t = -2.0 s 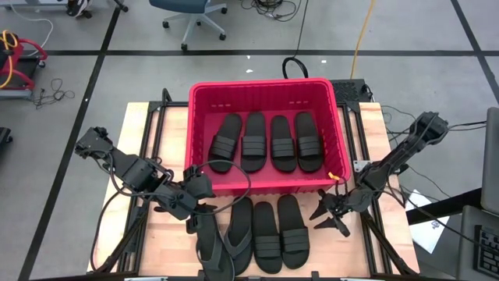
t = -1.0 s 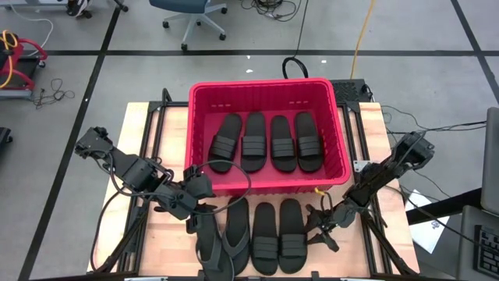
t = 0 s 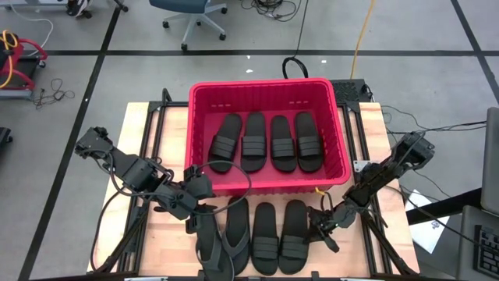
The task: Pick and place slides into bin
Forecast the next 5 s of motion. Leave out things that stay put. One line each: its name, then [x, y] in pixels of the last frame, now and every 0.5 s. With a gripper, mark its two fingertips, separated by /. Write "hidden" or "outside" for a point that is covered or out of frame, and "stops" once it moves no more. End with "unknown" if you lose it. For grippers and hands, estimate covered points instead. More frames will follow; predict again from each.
black slide sandal: [295, 237] [296, 237] [297, 234] [298, 232] [299, 229] [297, 208] [296, 186] [298, 156] [302, 126] [307, 128] [309, 133]
robot's left gripper: [216, 197]/[217, 207] [216, 197]/[217, 207] [215, 200]/[215, 210] [215, 200]/[215, 210] [215, 200]/[215, 210] [215, 200]/[215, 210] [216, 197]/[216, 208] [221, 187]/[221, 197] [224, 174]/[226, 184] stops
robot's right gripper: [303, 242]/[302, 241] [303, 243]/[303, 242] [306, 241]/[306, 241] [309, 236]/[309, 236] [311, 237]/[311, 237] [312, 237]/[312, 237] [305, 212]/[305, 212] [307, 170]/[307, 170] [305, 142]/[305, 142] [311, 142]/[311, 141] [315, 145]/[315, 145]

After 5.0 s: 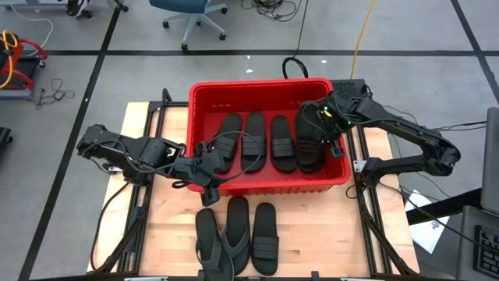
robot's left gripper: [225, 171]/[227, 180] [225, 171]/[227, 180] [225, 171]/[227, 180] [225, 171]/[227, 180] [225, 172]/[227, 181] [225, 172]/[227, 182] [225, 172]/[227, 181] [224, 175]/[226, 184] [218, 195]/[218, 205] [212, 208]/[211, 219] [209, 213]/[207, 224]
robot's right gripper: [315, 145]/[315, 145] [314, 146]/[314, 146] [313, 146]/[313, 145] [315, 144]/[313, 139] [312, 139]/[311, 131] [316, 133]/[317, 124] [316, 137]/[317, 127] [320, 184]/[316, 173] [313, 217]/[308, 207] [295, 239]/[289, 229] [285, 247]/[281, 237]

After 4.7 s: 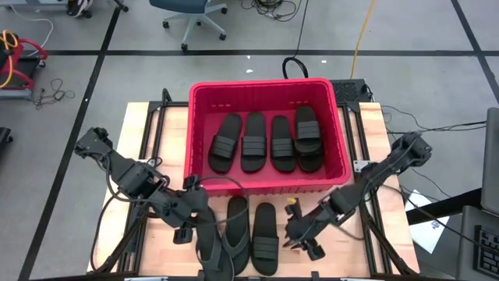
black slide sandal: [265, 239] [265, 239] [265, 239] [265, 239] [270, 242] [276, 241] [283, 233] [291, 182] [291, 144] [286, 126] [284, 128]
robot's left gripper: [210, 211]/[209, 221] [209, 213]/[207, 224] [209, 213]/[207, 224] [209, 213]/[207, 224] [209, 213]/[207, 224] [209, 213]/[207, 224] [209, 213]/[207, 224] [212, 208]/[210, 219] [222, 197]/[222, 208] [228, 189]/[229, 199] [229, 184]/[231, 194]
robot's right gripper: [292, 248]/[287, 238] [283, 245]/[280, 235] [278, 244]/[275, 234] [277, 250]/[274, 241] [278, 257]/[275, 250] [279, 258]/[279, 258] [289, 257]/[289, 257] [296, 201]/[296, 201] [292, 152]/[292, 152] [288, 141]/[288, 140] [292, 151]/[292, 151]

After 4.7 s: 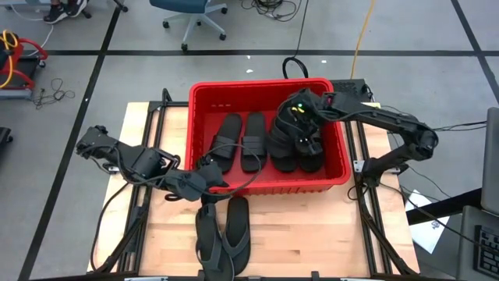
robot's right gripper: [288, 142]/[288, 142] [293, 153]/[293, 153] [292, 152]/[292, 152] [289, 145]/[289, 145] [289, 144]/[288, 143] [288, 143]/[285, 139] [288, 141]/[282, 133] [289, 136]/[284, 127] [294, 138]/[290, 127] [305, 141]/[304, 130] [307, 144]/[305, 134]

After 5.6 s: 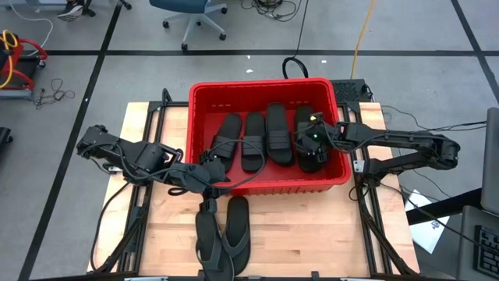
black slide sandal: [308, 130] [307, 131] [306, 134] [305, 137] [305, 138] [305, 139] [306, 140] stops
robot's left gripper: [230, 181]/[231, 191] [230, 181]/[231, 191] [230, 181]/[231, 191] [230, 181]/[231, 191] [230, 183]/[230, 193] [230, 183]/[230, 193] [230, 183]/[230, 193] [230, 183]/[230, 193] [226, 185]/[227, 195] [211, 232]/[214, 239] [211, 246]/[215, 251]
robot's right gripper: [308, 140]/[307, 131] [308, 134]/[308, 133] [308, 133]/[308, 133] [309, 140]/[309, 140] [308, 141]/[308, 140] [307, 146]/[307, 137] [309, 144]/[310, 134] [305, 134]/[308, 125] [302, 146]/[304, 135] [315, 174]/[311, 164] [315, 174]/[311, 164]

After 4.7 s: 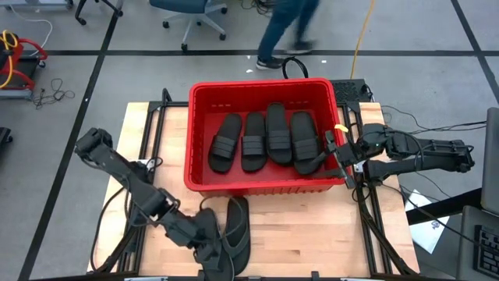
black flip-flop with grey straps: [214, 247] [214, 247] [214, 247] [213, 247] [208, 246] [195, 219] [193, 174] [208, 153] [223, 133] stops
robot's left gripper: [216, 250]/[218, 256] [208, 244]/[212, 248] [211, 245]/[215, 249] [218, 256]/[221, 259] [219, 265]/[219, 265] [198, 239]/[198, 239] [199, 174]/[199, 174] [208, 130]/[208, 130] [228, 140]/[228, 140] stops

